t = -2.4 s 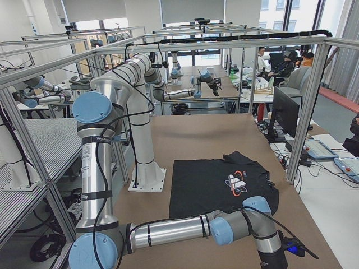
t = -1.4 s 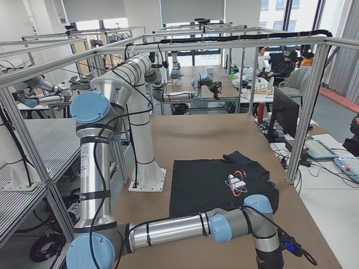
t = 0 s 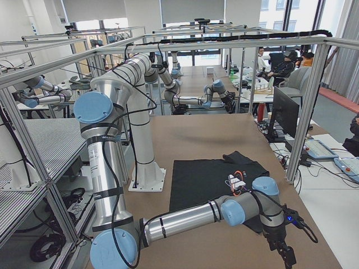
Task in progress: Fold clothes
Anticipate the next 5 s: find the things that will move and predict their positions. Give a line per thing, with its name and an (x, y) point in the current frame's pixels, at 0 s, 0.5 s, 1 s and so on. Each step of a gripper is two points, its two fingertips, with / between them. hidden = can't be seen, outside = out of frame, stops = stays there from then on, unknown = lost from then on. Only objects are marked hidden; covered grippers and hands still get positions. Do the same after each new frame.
left gripper: (229, 114)/(232, 113) (239, 120)/(241, 119) (247, 125)/(248, 124) (250, 129)/(252, 128) (253, 134)/(255, 133) (256, 137)/(257, 136) stops
right gripper: (288, 268)/(293, 267) (287, 261)/(292, 259) (284, 255)/(288, 252) (276, 250)/(281, 248) (269, 245)/(273, 243) (263, 241)/(267, 240) (262, 240)/(265, 238) (260, 238)/(263, 236) (259, 235)/(261, 234) (259, 225)/(261, 224) (259, 213)/(261, 212)

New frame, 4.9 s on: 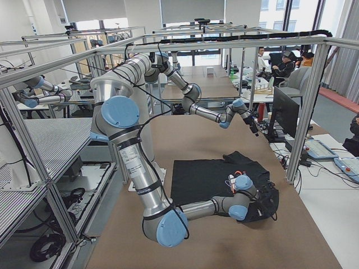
left gripper: (257, 137)/(259, 135) (257, 137)/(258, 136) (256, 138)/(258, 137) (256, 139)/(258, 137) (253, 140)/(255, 139) (250, 141)/(252, 140) (245, 144)/(248, 143) (239, 149)/(242, 147) (235, 152)/(237, 150) stops
right gripper: (260, 216)/(262, 215) (257, 206)/(259, 205) (254, 195)/(256, 194) (251, 185)/(253, 184) (257, 186)/(259, 184) (264, 188)/(266, 186) (269, 190)/(272, 188) stops

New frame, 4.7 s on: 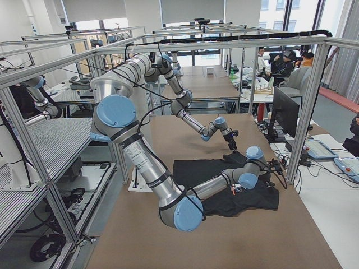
left gripper: (233, 152)/(236, 151) (234, 153)/(236, 152) (235, 153)/(237, 152) (235, 152)/(237, 152) (237, 151)/(239, 151) (240, 149)/(242, 149) (242, 153)/(244, 152) (244, 158)/(246, 157) (243, 159)/(245, 158) (238, 154)/(240, 153) (232, 149)/(235, 148)
right gripper: (270, 191)/(273, 189) (270, 193)/(273, 191) (270, 194)/(273, 192) (270, 194)/(273, 192) (270, 194)/(272, 193) (269, 195)/(272, 193) (269, 197)/(272, 196) (269, 200)/(272, 199) (266, 202)/(270, 200) (260, 201)/(263, 199) (254, 200)/(257, 198)

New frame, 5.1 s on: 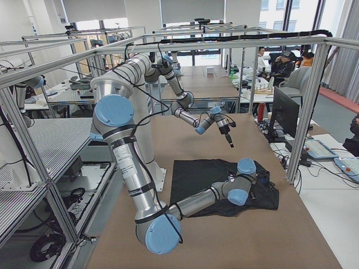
left gripper: (231, 148)/(234, 147) (224, 144)/(227, 143) (217, 142)/(219, 141) (209, 142)/(212, 141) (202, 143)/(205, 142) (198, 143)/(201, 142) (198, 143)/(201, 142) (199, 143)/(201, 142) (196, 145)/(198, 144) (193, 148)/(195, 147) (187, 153)/(189, 151)
right gripper: (252, 200)/(256, 198) (246, 198)/(250, 196) (227, 206)/(230, 204) (207, 211)/(210, 209) (187, 214)/(191, 212) (176, 217)/(180, 214) (174, 218)/(177, 215) (172, 218)/(175, 216) stops

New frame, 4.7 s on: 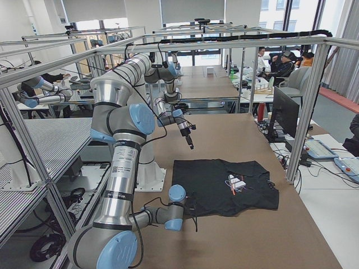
black printed T-shirt: (221, 188) (221, 188) (221, 188) (221, 188) (221, 188) (221, 188) (221, 188) (221, 188) (219, 186) (216, 183) (210, 183)
left gripper: (191, 150)/(194, 148) (182, 156)/(184, 154) (178, 160)/(180, 158) (178, 161)/(180, 159) (177, 162)/(179, 160) (176, 162)/(178, 161) (176, 162)/(177, 162) (176, 161)/(177, 160) (175, 155)/(177, 155) (174, 147)/(175, 147) (173, 143)/(175, 143)
right gripper: (173, 216)/(174, 215) (173, 216)/(174, 215) (173, 216)/(174, 215) (173, 216)/(174, 215) (173, 216)/(174, 215) (173, 216)/(174, 215) (173, 216)/(174, 215) (173, 216)/(174, 215) (173, 204)/(175, 203) (174, 186)/(176, 186) (172, 181)/(174, 181)

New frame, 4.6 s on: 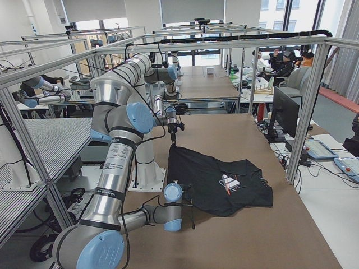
black printed T-shirt: (215, 183) (208, 182) (202, 182) (203, 182) (209, 183) (214, 183) (216, 182) (217, 181) (219, 181) stops
left gripper: (173, 145)/(175, 145) (173, 143)/(175, 143) (173, 140)/(175, 140) (180, 140)/(181, 140) (189, 141)/(191, 141) (199, 143)/(200, 142) (208, 143)/(209, 142) (217, 142)/(218, 142) (221, 143)/(223, 143) (225, 144)/(226, 144) (228, 146)/(229, 145)
right gripper: (174, 182)/(177, 182) (171, 181)/(173, 181) (168, 180)/(170, 180) (177, 179)/(179, 179) (194, 176)/(196, 176) (211, 174)/(213, 174) (221, 177)/(222, 177) (230, 181)/(232, 180) (236, 186)/(237, 186) (241, 192)/(243, 191) (244, 198)/(246, 198)

